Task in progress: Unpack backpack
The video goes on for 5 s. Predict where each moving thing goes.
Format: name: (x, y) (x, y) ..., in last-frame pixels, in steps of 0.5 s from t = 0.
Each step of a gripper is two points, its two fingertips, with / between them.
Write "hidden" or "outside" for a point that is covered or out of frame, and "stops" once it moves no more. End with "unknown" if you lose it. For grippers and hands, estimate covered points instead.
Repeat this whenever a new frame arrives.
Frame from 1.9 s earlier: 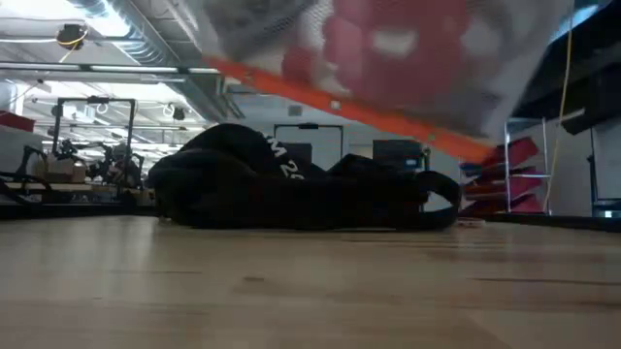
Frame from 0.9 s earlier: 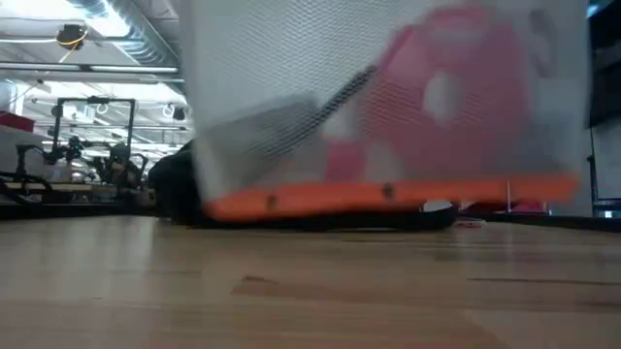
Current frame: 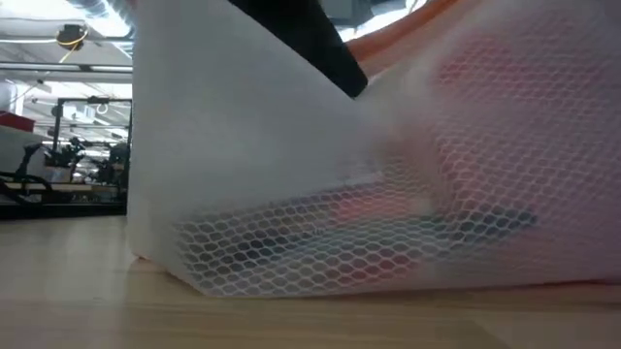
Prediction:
white mesh pouch with orange trim: (378, 155) (388, 155) (403, 156) (434, 149) (442, 141) (444, 141) (441, 141) (441, 138) (443, 133) (446, 129) (464, 101)
left gripper: (357, 97)/(366, 88) (360, 109)/(369, 99) (318, 138)/(327, 130) (339, 114)/(346, 107) (363, 84)/(370, 76) (364, 86)/(371, 79) (365, 82)/(372, 74) outside outside (238, 138)/(252, 132) outside
right gripper: outside outside (471, 34)/(479, 27) (528, 23)/(537, 18) outside (418, 42)/(427, 38) (425, 46)/(434, 42) (447, 54)/(455, 50) (479, 50)/(488, 46) (515, 37)/(524, 34) outside

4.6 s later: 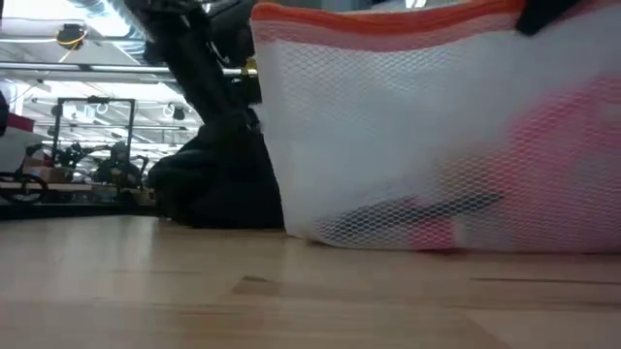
white mesh pouch with orange trim: (446, 128) (469, 95) (491, 61) (511, 36) (521, 39) (531, 42) (539, 45) (542, 46) (543, 45) hidden hidden
black backpack: (293, 184) (287, 177) (281, 169) (277, 164) (279, 168) (281, 171) (283, 174) (284, 174) (285, 174) (296, 176) (296, 176)

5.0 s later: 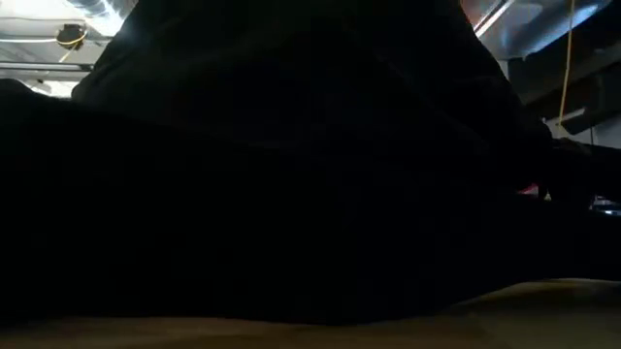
white mesh pouch with orange trim: hidden hidden hidden (228, 44) (301, 73) (325, 97) (337, 109) (328, 115) (323, 135) (333, 149) (325, 141)
black backpack: (296, 176) (296, 176) (297, 177) (301, 178) (325, 182) (335, 173) (335, 169) (334, 166) stops
right gripper: outside outside outside outside outside (361, 15)/(370, 13) (352, 29)/(361, 26) (327, 40)/(336, 37) (315, 84)/(325, 82) (300, 105)/(312, 104) (297, 87)/(310, 83)

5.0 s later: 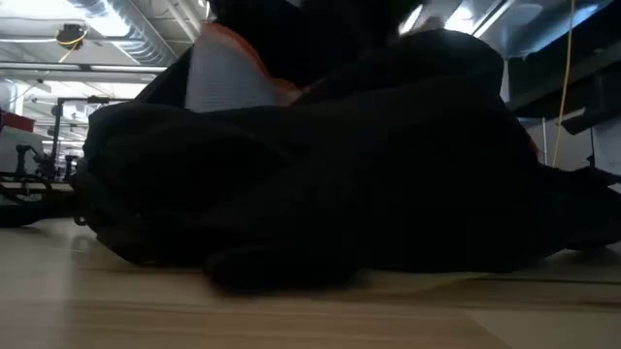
white mesh pouch with orange trim: (325, 141) (322, 135) (319, 130) (321, 131) (339, 154) (358, 169) (374, 165) hidden hidden hidden hidden
black backpack: (332, 163) (332, 163) (332, 163) (332, 163) (331, 162) (333, 163) (344, 170) (344, 170) (344, 170) (336, 170) (335, 175)
right gripper: (297, 87)/(310, 83) (289, 76)/(307, 73) (281, 64)/(304, 63) (274, 66)/(299, 66) (277, 110)/(296, 111) (304, 119)/(323, 119) (332, 111)/(352, 111) (319, 111)/(338, 111) (306, 111)/(325, 111) (306, 91)/(329, 87) (310, 76)/(334, 72)

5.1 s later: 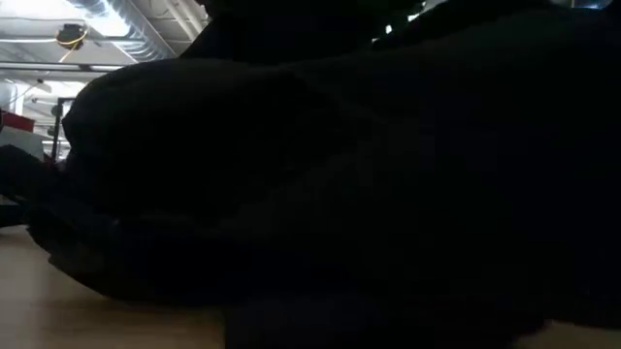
black backpack: (335, 176) (332, 177) (323, 179) (315, 180) (315, 180) (315, 179) (315, 179) (326, 177) (339, 174) (347, 173) (334, 174)
left gripper: (225, 25)/(237, 22) (221, 27)/(235, 24) (220, 38)/(235, 35) (226, 49)/(241, 46) (231, 47)/(245, 44) outside outside outside outside outside outside
right gripper: (310, 73)/(335, 70) (393, 34)/(421, 34) (466, 15)/(487, 15) outside outside outside outside outside outside (512, 62)/(530, 62) (505, 58)/(522, 58)

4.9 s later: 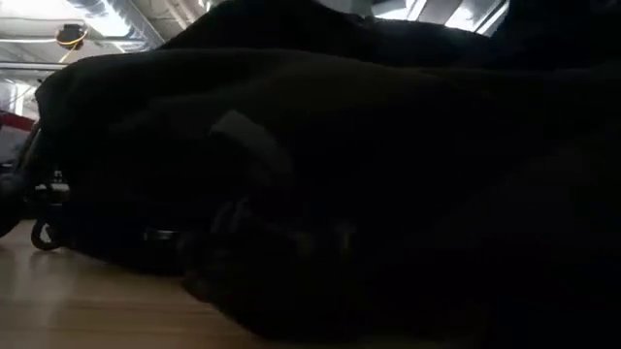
black backpack: (340, 174) (310, 174) (314, 177) (320, 181) (320, 182) (321, 184) (322, 184) (325, 183) (333, 180) stops
left gripper: outside outside outside (37, 59)/(87, 65) (35, 111)/(63, 103) (36, 152)/(51, 148) (32, 161)/(43, 158) (48, 152)/(57, 148) (79, 126)/(89, 118) (106, 108)/(114, 100) (123, 90)/(131, 81)
right gripper: (505, 58)/(522, 58) outside outside (534, 34)/(549, 34) (536, 34)/(551, 34) (543, 33)/(559, 33) (543, 29)/(559, 29) (543, 29)/(559, 29) outside outside outside

